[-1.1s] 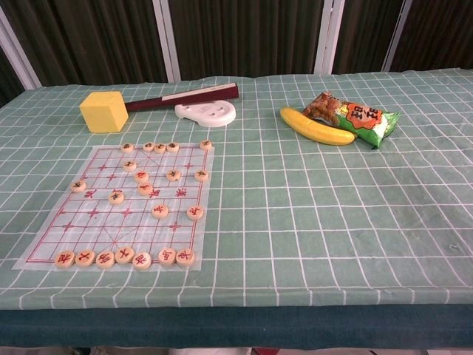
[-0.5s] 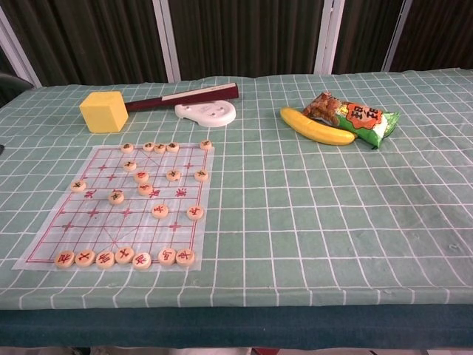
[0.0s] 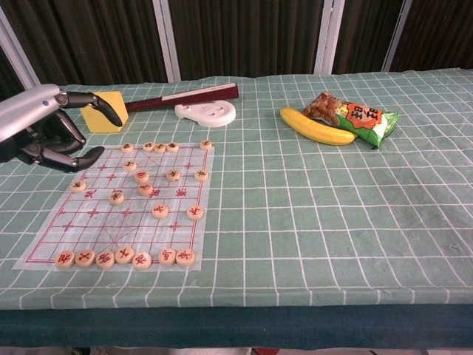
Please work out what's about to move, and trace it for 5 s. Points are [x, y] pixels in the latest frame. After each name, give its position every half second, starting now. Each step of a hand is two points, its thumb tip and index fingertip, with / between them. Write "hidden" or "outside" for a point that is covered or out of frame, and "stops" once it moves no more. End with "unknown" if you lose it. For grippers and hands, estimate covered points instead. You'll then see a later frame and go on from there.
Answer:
round wooden xiangqi piece with red character: [145, 189] [145, 189] [145, 189] [145, 189] [145, 189] [146, 187] [148, 177] [150, 157] [151, 156] [147, 159] [145, 161]
left robot hand: [102, 149]/[120, 124] [146, 174]/[157, 150] [148, 181]/[158, 159] [146, 189]/[156, 170] [144, 195]/[152, 179] [145, 194]/[152, 180] [147, 184]/[153, 171] [150, 163]/[154, 151] [150, 163]/[154, 150] [146, 166]/[151, 153] [144, 167]/[148, 155]

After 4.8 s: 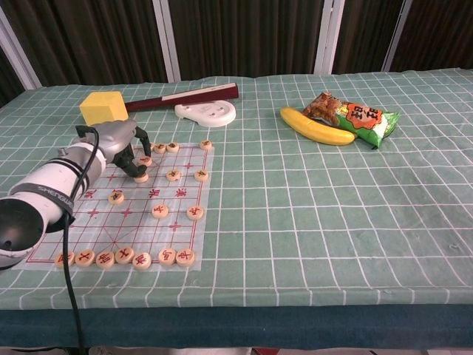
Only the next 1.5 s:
left robot hand: [144, 168]/[149, 155] [143, 167]/[148, 154] [146, 165]/[151, 153] [152, 141]/[167, 111]

